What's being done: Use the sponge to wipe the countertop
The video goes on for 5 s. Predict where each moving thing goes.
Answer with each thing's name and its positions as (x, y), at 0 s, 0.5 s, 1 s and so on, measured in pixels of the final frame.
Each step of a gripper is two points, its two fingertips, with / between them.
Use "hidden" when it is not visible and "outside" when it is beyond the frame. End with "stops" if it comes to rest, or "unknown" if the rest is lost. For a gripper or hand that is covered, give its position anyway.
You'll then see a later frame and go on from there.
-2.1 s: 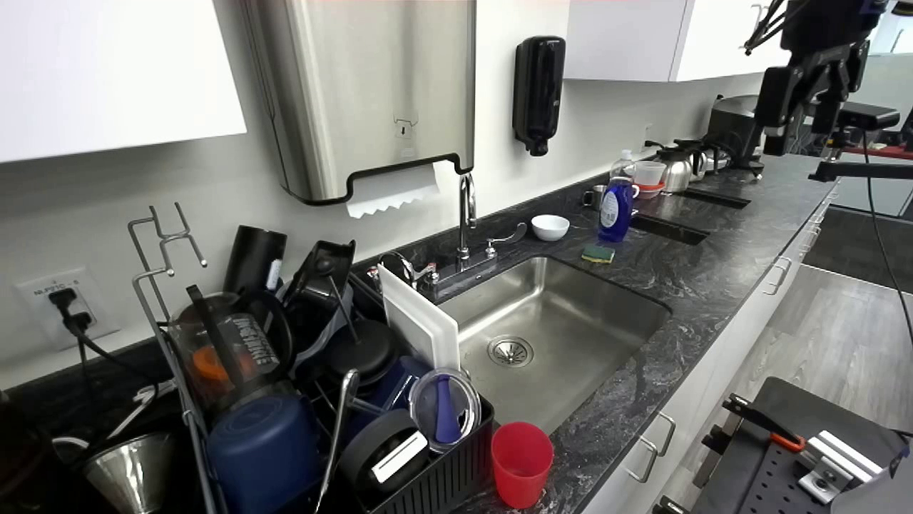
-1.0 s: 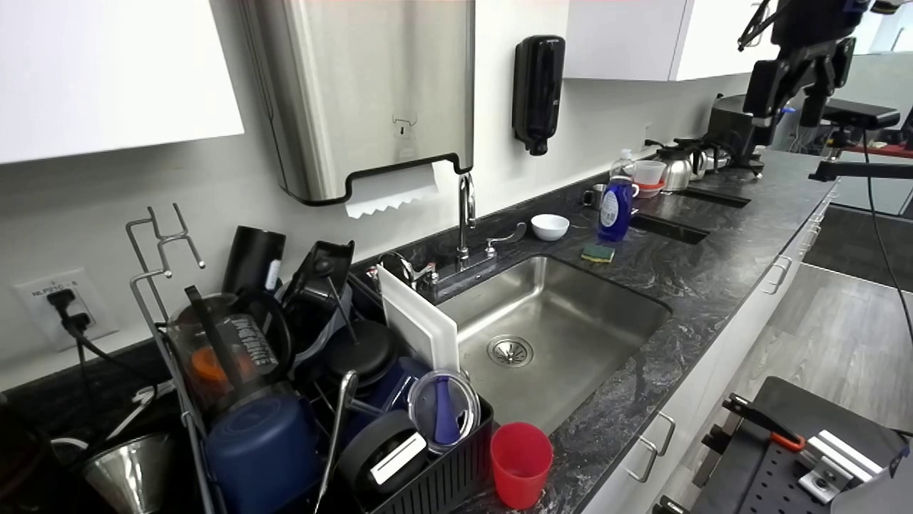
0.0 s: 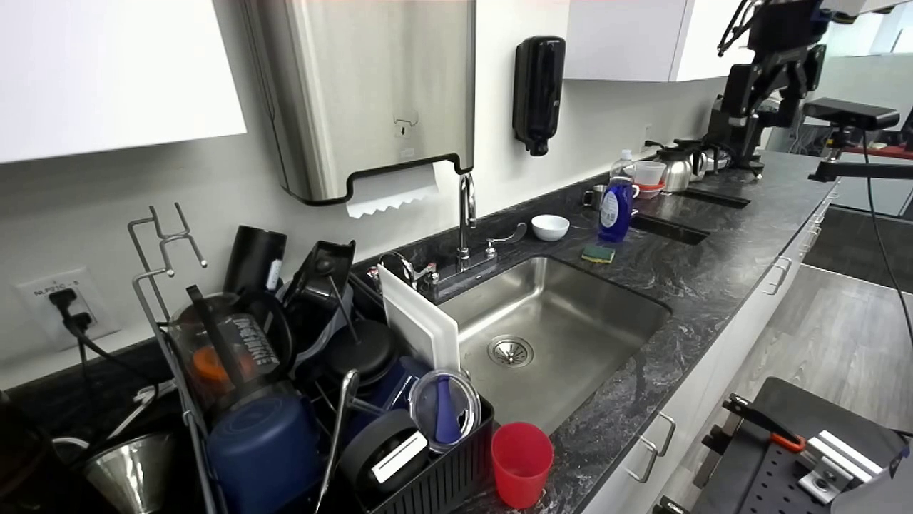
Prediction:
gripper: (781, 127)/(739, 142) (742, 139)/(705, 152) (704, 162)/(669, 172) (685, 173)/(650, 182) (684, 173)/(650, 181) (677, 178)/(644, 187) (650, 203)/(622, 211) (635, 215)/(608, 223) (633, 227)/(607, 234) (627, 229)/(602, 236) (617, 234)/(602, 239)

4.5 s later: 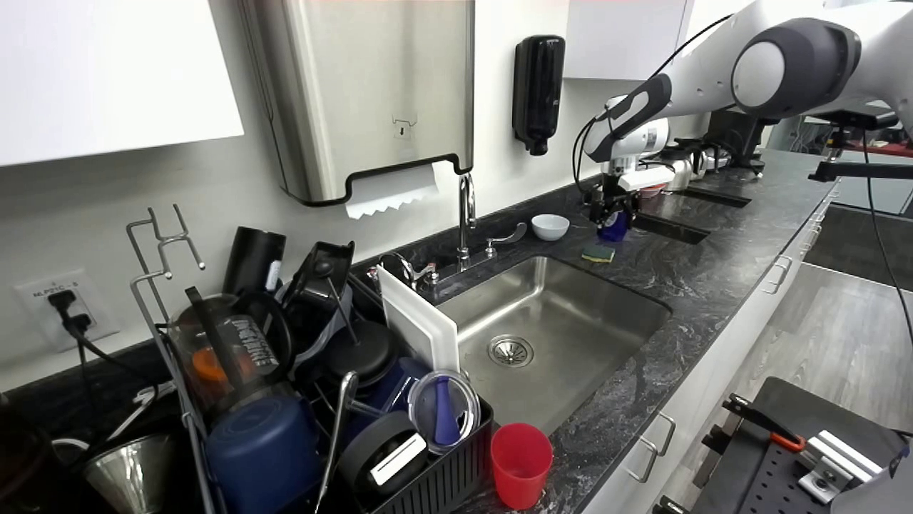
green and yellow sponge: (598, 254) (598, 254) (598, 254) (598, 254) (597, 254) (597, 254) (601, 256) (616, 263) (626, 269) stops
gripper: (627, 229)/(602, 236) (616, 234)/(602, 239) (607, 238)/(606, 238) (603, 241)/(603, 241) (598, 249)/(598, 249) (596, 252)/(595, 252) (599, 254)/(599, 254) (614, 260)/(614, 260) (628, 268)/(628, 268) (621, 263)/(620, 263) (610, 252)/(610, 252)

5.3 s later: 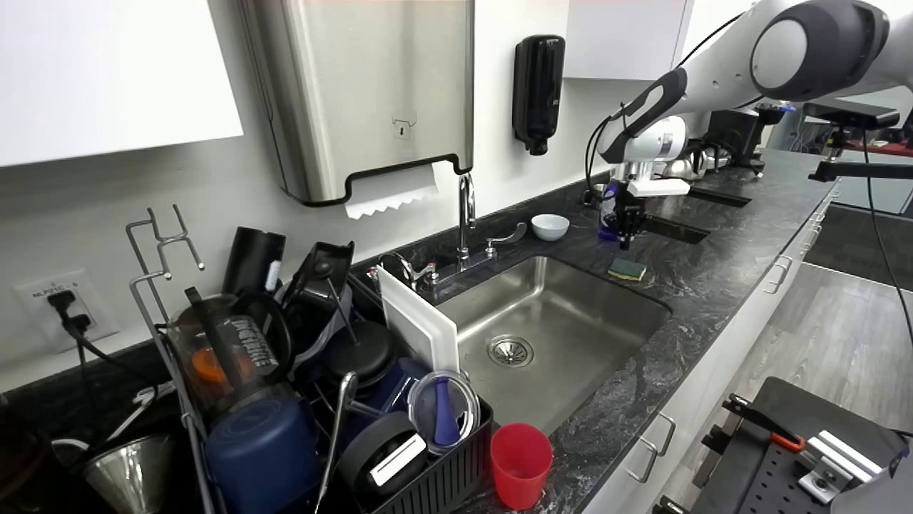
green and yellow sponge: (626, 270) (626, 270) (626, 270) (627, 270) (627, 268) (622, 264) (608, 256) (612, 253) (624, 257) (628, 262) (615, 268)
gripper: (625, 249)/(624, 249) (629, 259)/(629, 259) (624, 267)/(624, 267) (621, 268)/(621, 268) (623, 269)/(622, 269) (619, 263)/(619, 263) (600, 254)/(599, 254) (606, 253)/(606, 253) (620, 255)/(620, 255) (627, 262)/(626, 262) (603, 267)/(603, 267)

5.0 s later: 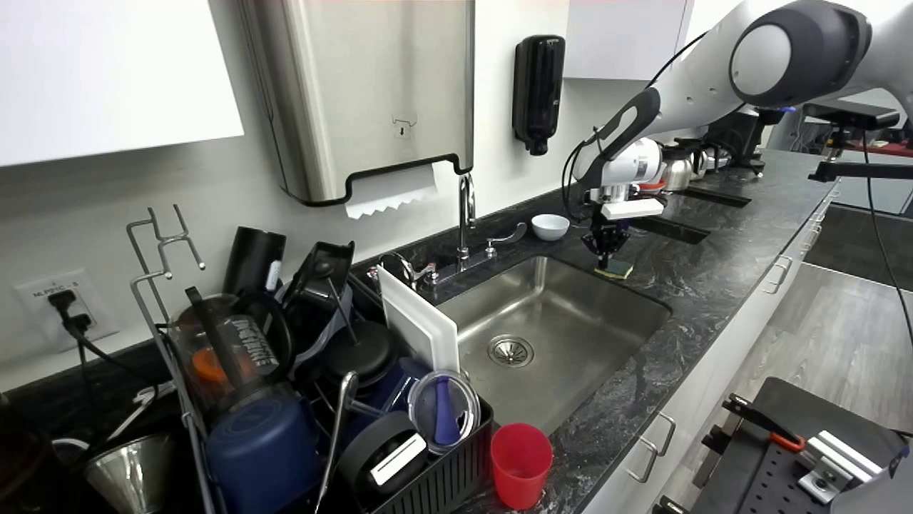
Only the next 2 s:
gripper: (603, 267)/(603, 267) (605, 250)/(604, 250) (618, 234)/(616, 234) (630, 208)/(611, 211) (643, 202)/(612, 207)

